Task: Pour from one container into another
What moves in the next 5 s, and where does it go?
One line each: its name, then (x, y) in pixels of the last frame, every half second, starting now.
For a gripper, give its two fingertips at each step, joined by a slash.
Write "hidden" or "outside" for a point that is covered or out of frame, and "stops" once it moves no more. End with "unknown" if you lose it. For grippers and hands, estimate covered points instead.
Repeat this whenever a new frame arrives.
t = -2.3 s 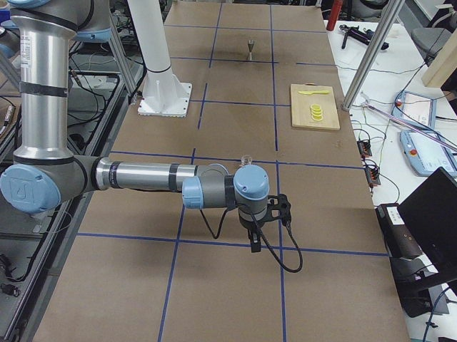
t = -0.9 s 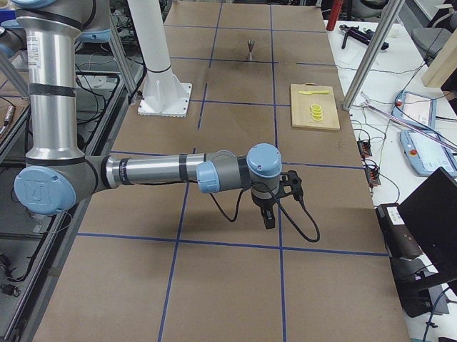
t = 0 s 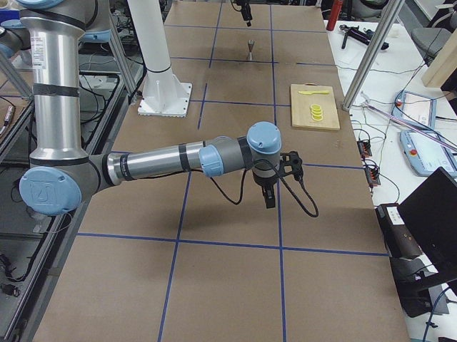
robot's left gripper: (250, 23)/(249, 29) (239, 36)/(239, 43) (240, 45)/(241, 52) (244, 48)/(246, 56) (246, 48)/(247, 55) (247, 51)/(248, 57) (248, 51)/(250, 57) (249, 50)/(250, 56) (250, 51)/(251, 56) (252, 50)/(253, 55) (254, 52)/(255, 56)
robot's right gripper: (264, 181)/(269, 204) (264, 166)/(268, 188) (264, 159)/(267, 181) (263, 155)/(265, 176) (257, 142)/(257, 162) (252, 136)/(252, 155) (250, 130)/(249, 148) (244, 124)/(244, 143) (241, 118)/(241, 136) (238, 118)/(237, 135) (236, 117)/(235, 134)

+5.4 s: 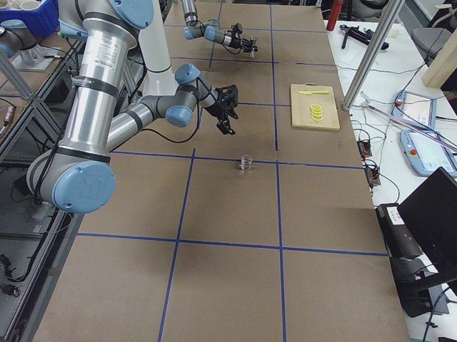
small clear glass cup: (246, 162) (246, 162) (246, 162) (246, 162) (246, 162) (246, 162) (246, 162) (248, 161) (249, 160) (252, 152) (258, 139)
metal jigger: (253, 47) (256, 45) (259, 43) (261, 41) (261, 41) (262, 42) (262, 42) (262, 43) (263, 43) (261, 48) (257, 58)
robot's left gripper: (256, 50)/(257, 52) (264, 40)/(264, 42) (265, 42)/(265, 44) (265, 45)/(265, 46) (265, 45)/(265, 47) (265, 46)/(265, 47) (265, 46)/(265, 48) (265, 46)/(265, 48) (266, 47)/(265, 48) (267, 48)/(266, 50) (265, 62)/(264, 64)
robot's right gripper: (234, 117)/(234, 134) (235, 120)/(234, 135) (240, 137)/(239, 152) (241, 149)/(241, 165) (245, 154)/(245, 168) (246, 156)/(245, 170) (248, 158)/(247, 172) (249, 160)/(248, 172) (250, 160)/(250, 168) (256, 154)/(257, 162) (260, 141)/(262, 149)

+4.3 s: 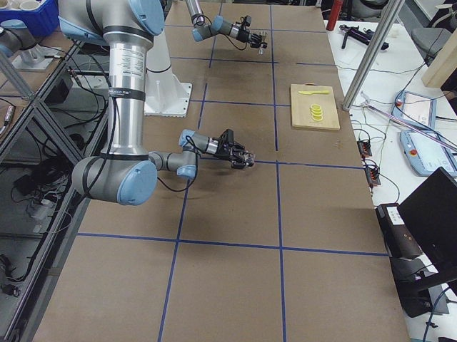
small clear glass cup: (249, 159) (255, 145) (261, 131) (264, 117) (263, 103) (261, 91) (258, 87) (256, 84) (256, 81) (257, 79) (258, 77)
metal jigger: (263, 43) (259, 53) (256, 63) (253, 72) (251, 79) (249, 85) stops
robot's left gripper: (266, 47)/(266, 49) (267, 55)/(266, 56) (262, 68)/(260, 71) (256, 78)/(254, 80) (255, 89)/(253, 90) (255, 94)/(253, 95) stops
robot's right gripper: (253, 158)/(253, 165) (259, 147)/(261, 155) (263, 133)/(266, 140) (267, 115)/(272, 121) (266, 105)/(272, 110) (261, 89)/(268, 93) (257, 86)/(265, 88) (255, 85)/(262, 86) (256, 82)/(263, 81) (256, 82)/(264, 81) (257, 80)/(265, 77)

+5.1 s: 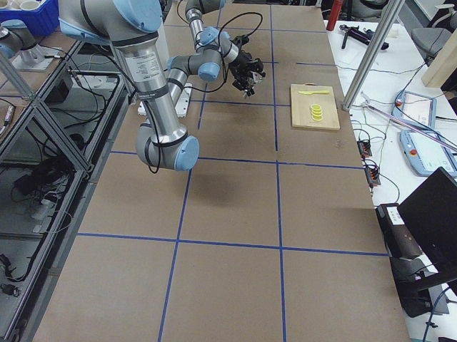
small clear glass cup: (258, 76) (259, 75) (260, 75) (260, 74) (258, 74) (258, 73) (262, 70) (263, 78) (262, 90) (261, 103) (259, 115)
metal jigger: (247, 87) (247, 87) (247, 87) (247, 87) (247, 87) (248, 86) (249, 84) (257, 74) (260, 61) (259, 49) (258, 38)
robot's left gripper: (253, 96)/(250, 97) (253, 96)/(250, 97) (253, 96)/(250, 97) (253, 96)/(250, 97) (253, 95)/(250, 97) (253, 95)/(250, 96) (254, 92)/(251, 93) (261, 84)/(259, 86) (268, 70)/(266, 72) (269, 53)/(268, 54) (265, 36)/(264, 37)
robot's right gripper: (257, 80)/(265, 77) (257, 80)/(265, 76) (259, 80)/(267, 75) (260, 79)/(267, 73) (258, 78)/(265, 73) (255, 76)/(262, 74) (260, 70)/(267, 69) (266, 80)/(271, 82) (263, 92)/(265, 98) (263, 105)/(263, 112) (262, 117)/(262, 124)

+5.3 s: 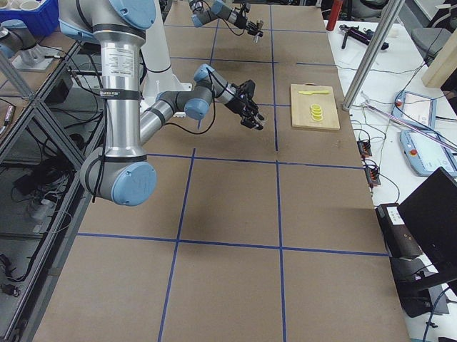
small clear glass cup: (258, 122) (257, 125) (256, 128) (254, 130) (253, 131) (252, 132) (250, 135) (247, 139) (244, 145) (242, 151) (240, 157)
metal jigger: (258, 31) (254, 38) (251, 44) (249, 48) stops
robot's left gripper: (262, 36)/(261, 38) (255, 41)/(255, 42) (253, 48)/(254, 50) (253, 51)/(253, 53) (252, 50)/(253, 54) (250, 48)/(250, 56) (246, 48)/(244, 57) (238, 45)/(234, 53) (232, 38)/(227, 45) (232, 34)/(227, 40) (233, 32)/(228, 38)
robot's right gripper: (263, 122)/(262, 129) (264, 131)/(263, 139) (261, 130)/(260, 138) (259, 129)/(258, 137) (258, 130)/(257, 138) (256, 131)/(256, 139) (255, 132)/(254, 140) (253, 138)/(252, 145) (248, 144)/(246, 152) (246, 154)/(244, 162) (245, 157)/(243, 165)

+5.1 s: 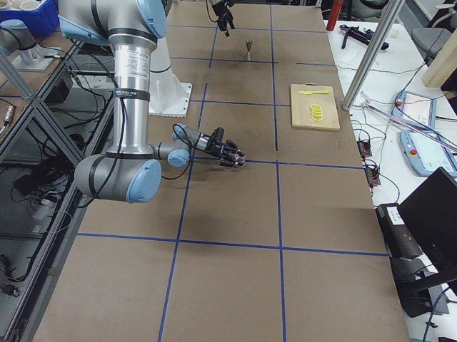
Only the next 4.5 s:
robot's left gripper: (233, 32)/(228, 38) (233, 31)/(228, 38) (233, 32)/(228, 38) (234, 31)/(229, 37) (237, 29)/(232, 35) (242, 21)/(236, 29) (257, 6)/(249, 15) outside/(264, 2) outside outside
robot's right gripper: (245, 157)/(243, 165) (244, 154)/(242, 166) (243, 152)/(240, 167) (235, 148)/(233, 163) (216, 150)/(214, 164) (202, 138)/(200, 151) (207, 130)/(206, 143) (226, 125)/(230, 137) (249, 142)/(255, 159) (256, 173)/(262, 196)

